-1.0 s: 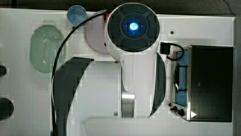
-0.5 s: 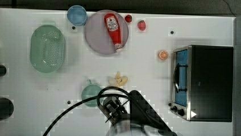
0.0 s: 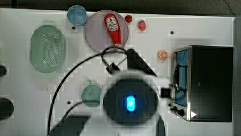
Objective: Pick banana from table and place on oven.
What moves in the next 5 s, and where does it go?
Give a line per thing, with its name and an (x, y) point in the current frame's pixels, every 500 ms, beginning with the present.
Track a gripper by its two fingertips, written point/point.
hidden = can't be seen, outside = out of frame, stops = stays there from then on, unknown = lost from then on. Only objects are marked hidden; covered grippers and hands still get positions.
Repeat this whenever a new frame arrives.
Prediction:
peeled yellow banana: hidden (118, 81) hidden hidden hidden hidden hidden (155, 54) (198, 64) hidden hidden
gripper: (133, 93)/(117, 73) (132, 89)/(121, 74) (129, 84)/(118, 71) (119, 92)/(110, 80) (117, 87)/(112, 80) (119, 82)/(116, 77) (120, 71)/(116, 66) (152, 64)/(149, 56) (202, 83)/(198, 75) (223, 93)/(217, 87) (222, 89)/(208, 77)

